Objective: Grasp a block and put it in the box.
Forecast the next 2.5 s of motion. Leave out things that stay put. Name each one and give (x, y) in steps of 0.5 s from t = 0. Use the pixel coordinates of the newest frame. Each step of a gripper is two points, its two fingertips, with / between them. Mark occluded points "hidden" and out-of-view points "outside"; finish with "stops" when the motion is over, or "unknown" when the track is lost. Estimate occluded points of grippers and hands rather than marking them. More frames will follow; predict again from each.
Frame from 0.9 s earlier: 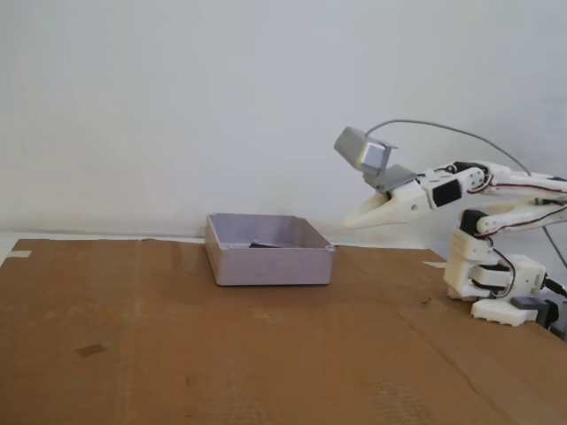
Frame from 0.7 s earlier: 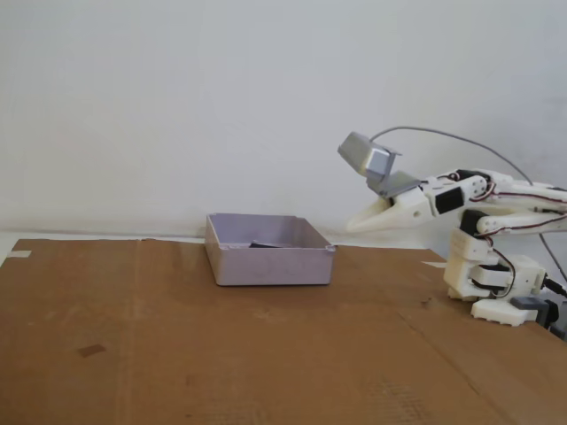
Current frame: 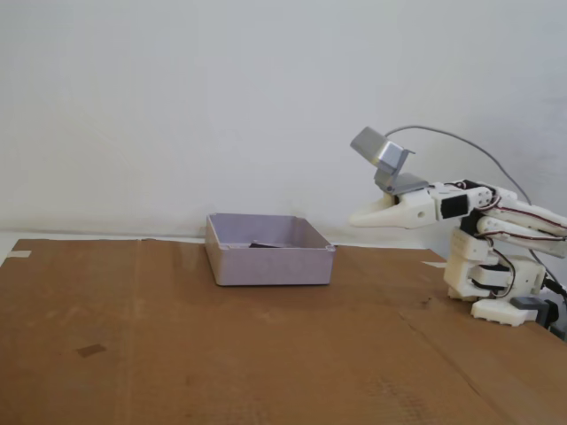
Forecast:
gripper: (349, 219)/(349, 219) (361, 254)/(361, 254) (385, 287)/(384, 287) (398, 297)/(398, 297) stops

